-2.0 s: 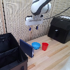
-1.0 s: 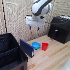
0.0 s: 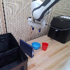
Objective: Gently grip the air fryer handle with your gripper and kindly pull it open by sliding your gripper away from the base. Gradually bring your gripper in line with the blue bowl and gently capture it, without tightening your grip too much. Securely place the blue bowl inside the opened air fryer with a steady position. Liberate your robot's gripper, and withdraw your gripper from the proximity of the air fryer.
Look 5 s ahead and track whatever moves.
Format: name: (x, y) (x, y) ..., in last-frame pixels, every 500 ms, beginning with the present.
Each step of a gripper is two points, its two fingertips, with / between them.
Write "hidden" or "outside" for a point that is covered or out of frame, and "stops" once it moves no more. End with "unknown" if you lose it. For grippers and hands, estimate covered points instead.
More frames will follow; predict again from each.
gripper: (39, 31)/(34, 30) (41, 32)/(35, 31) (42, 33)/(37, 31) (46, 33)/(41, 31) (49, 32)/(44, 30) (52, 33)/(48, 31) (55, 34)/(51, 32) (58, 33)/(53, 31) (59, 34)/(54, 32) (57, 35)/(55, 34) (57, 35)/(55, 34)

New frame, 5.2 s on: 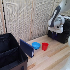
black air fryer drawer: (59, 33) (58, 34) (58, 34) (57, 34) (55, 35) (53, 37) (53, 37) (52, 38) stops
gripper: (57, 35)/(55, 34) (56, 35)/(54, 34) (55, 35)/(52, 34) (54, 35)/(52, 34) (52, 36)/(50, 35) (50, 39)/(47, 38) (48, 41)/(45, 40) (49, 40)/(44, 38) (49, 36)/(43, 34) (47, 35)/(41, 34) (44, 36)/(38, 35)

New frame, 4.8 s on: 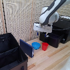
blue bowl: (36, 46) (36, 46) (36, 46) (36, 46) (36, 46) (36, 46) (36, 45) (35, 43) (35, 42) (36, 36) (39, 29)
gripper: (45, 36)/(39, 35) (43, 36)/(36, 36) (42, 37)/(36, 38) (41, 38)/(35, 39) (41, 42)/(35, 43) (41, 44)/(36, 45) (41, 44)/(36, 46) (39, 45)/(37, 45) (39, 43)/(39, 43) (40, 35)/(40, 35) (43, 28)/(43, 28)

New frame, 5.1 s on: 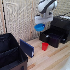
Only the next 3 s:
blue bowl: (39, 27) (43, 23) (46, 25) (48, 27) (49, 30) (49, 33) (48, 35)
gripper: (44, 27)/(44, 27) (48, 23)/(47, 23) (50, 25)/(50, 25) (54, 27)/(54, 27) (53, 31)/(53, 31) (53, 34)/(53, 34) (53, 36)/(53, 35)

